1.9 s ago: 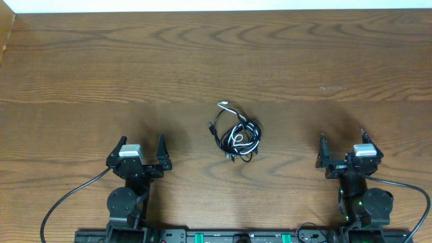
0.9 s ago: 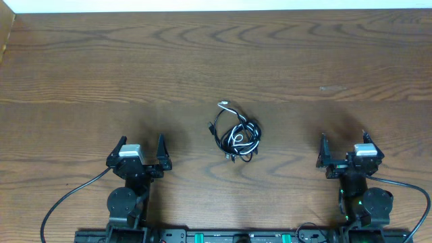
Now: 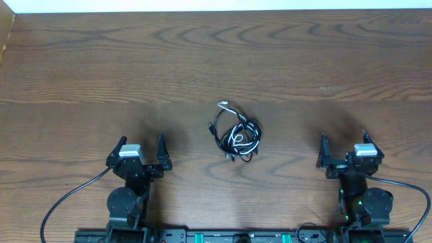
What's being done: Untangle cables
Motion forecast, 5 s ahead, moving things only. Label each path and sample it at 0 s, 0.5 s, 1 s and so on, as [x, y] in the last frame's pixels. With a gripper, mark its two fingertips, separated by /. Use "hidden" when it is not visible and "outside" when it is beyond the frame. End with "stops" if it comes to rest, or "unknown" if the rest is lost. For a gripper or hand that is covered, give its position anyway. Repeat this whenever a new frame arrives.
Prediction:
robot's left gripper: [126, 137]/[161, 136] [126, 137]/[161, 136] [126, 137]/[161, 136] [133, 140]/[167, 139] [135, 131]/[169, 132] [139, 118]/[174, 121] [160, 96]/[192, 110] [164, 96]/[196, 111] [162, 95]/[194, 109] [192, 104]/[217, 122] [214, 119]/[236, 141]

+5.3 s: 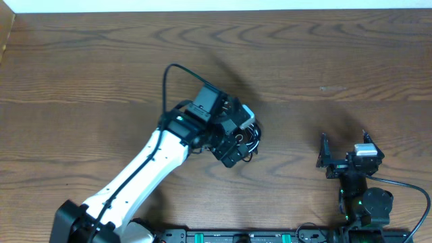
black cable: [238, 136] [238, 137] [239, 141] [246, 138] [263, 129] [272, 137] [272, 138] [272, 138] [265, 139] [255, 142] [248, 139]
white cable: [240, 133] [240, 135] [241, 138] [248, 135] [263, 127] [269, 134] [269, 136] [269, 135] [262, 136] [250, 138] [244, 136]
robot's left gripper: [227, 129]/[247, 154] [242, 143]/[259, 168] [249, 153]/[255, 163] [255, 152]/[256, 153] [265, 129]/[266, 131] [269, 144]/[269, 146] [269, 145]/[270, 146] [269, 144]/[270, 146] [266, 139]/[266, 140] [255, 144]/[256, 146] [240, 148]/[241, 150]
robot's right gripper: [323, 136]/[362, 134] [323, 136]/[362, 134] [323, 136]/[362, 134] [323, 136]/[362, 134] [323, 136]/[362, 134] [323, 136]/[362, 134] [310, 138]/[344, 130] [308, 138]/[341, 130] [285, 121]/[306, 107] [282, 125]/[292, 105] [281, 132]/[289, 110]

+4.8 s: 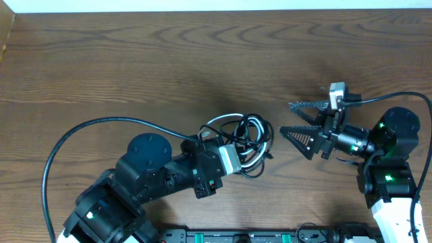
black cable: [248, 143] [248, 133] [266, 136] [262, 148] [242, 140] [223, 131] [215, 132] [215, 141] [216, 149] [227, 144] [244, 130]
white cable: [243, 140] [245, 130] [265, 135] [255, 140] [229, 136] [203, 131] [188, 132] [180, 136] [173, 140] [189, 129] [221, 107]
robot's left gripper: [244, 152]/[245, 154] [249, 140]/[249, 142] [265, 137]/[265, 139] [250, 143]/[251, 145] [192, 134]/[194, 136] [152, 128]/[154, 129] [136, 122]/[138, 123] [125, 121]/[127, 121] [146, 131]/[148, 132] [186, 120]/[188, 121] [217, 87]/[219, 87]
robot's right gripper: [281, 129]/[290, 108] [273, 137]/[279, 115] [261, 124]/[279, 118] [261, 123]/[279, 124] [284, 119]/[303, 126] [319, 111]/[337, 123] [355, 111]/[369, 128] [364, 106]/[374, 122] [331, 104]/[334, 110] [266, 122]/[272, 111] [245, 126]/[253, 112]

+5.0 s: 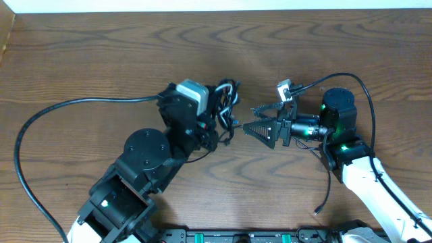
black cable: [244, 130] [231, 120] [233, 122] [261, 140] [258, 139] [258, 137] [259, 139] [261, 141] [261, 141] [262, 140] [263, 137]
white cable: [221, 107] [205, 93] [209, 95] [244, 134] [231, 136] [234, 131] [240, 130] [243, 132] [244, 132] [245, 131] [245, 129]
robot's left gripper: [217, 87]/[219, 87] [194, 73]/[195, 73] [203, 77]/[205, 77] [251, 126]/[252, 128] [243, 136]/[243, 138] [248, 131]/[248, 132] [255, 133]/[255, 134] [259, 139]/[259, 140] [259, 137]/[258, 139] [263, 132]/[263, 133] [266, 133]/[265, 135]
robot's right gripper: [245, 126]/[253, 112] [245, 119]/[255, 106] [246, 109]/[257, 91] [248, 103]/[262, 87] [259, 100]/[272, 86] [259, 106]/[269, 90] [260, 106]/[265, 97] [262, 103]/[262, 99] [263, 108]/[259, 115] [251, 116]/[248, 124] [250, 114]/[249, 118]

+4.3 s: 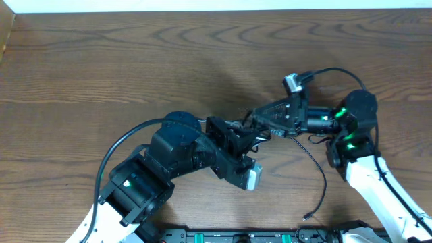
black cable: [261, 140] [262, 138] [263, 136] [264, 134] [264, 133] [266, 130] [268, 125] [271, 122] [275, 121] [277, 120] [277, 125]
white cable: [244, 132] [245, 129] [245, 127] [246, 125] [246, 124] [248, 119] [251, 113] [257, 111] [265, 112] [271, 113] [271, 119]
robot's left gripper: [260, 134]/[259, 136] [265, 133]/[265, 135] [267, 135]/[267, 136] [267, 135]/[266, 136] [266, 136]/[266, 138] [265, 137]/[265, 139] [269, 122]/[261, 154] [263, 114]/[261, 150] [210, 69]/[243, 95] [191, 74]/[230, 86] [203, 85]/[238, 100]
robot's right gripper: [255, 115]/[252, 123] [251, 115]/[249, 122] [250, 113]/[250, 114] [250, 111]/[250, 111] [250, 110]/[250, 110] [250, 109]/[250, 109] [256, 103]/[256, 103] [277, 88]/[277, 88] [275, 100]/[275, 100] [275, 106]/[275, 106] [276, 118]/[276, 118]

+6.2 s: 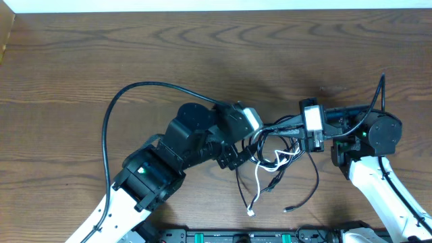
black cable: [278, 157] [275, 156] [273, 155] [276, 155] [278, 155] [281, 154] [281, 152] [278, 148] [272, 138] [267, 128] [263, 119]
white cable: [269, 156] [266, 154] [263, 153] [268, 151] [273, 149] [277, 146] [279, 144] [275, 141] [271, 130] [266, 119] [263, 110]
robot's left gripper: [248, 115]/[263, 141] [259, 126]/[260, 127] [246, 105]/[270, 138] [260, 123]/[274, 148] [261, 124]/[275, 145] [261, 123]/[276, 141] [259, 120]/[276, 136] [255, 116]/[273, 130] [272, 131]/[273, 132] [273, 125]/[274, 126] [247, 100]/[248, 101]
robot's right gripper: [264, 133]/[264, 133] [264, 134]/[264, 134] [265, 132]/[265, 132] [265, 132]/[265, 132] [265, 132]/[265, 132] [273, 126]/[273, 126] [274, 126]/[274, 126] [274, 126]/[274, 126] [274, 125]/[274, 125] [274, 138]/[278, 95] [288, 130]/[293, 85]

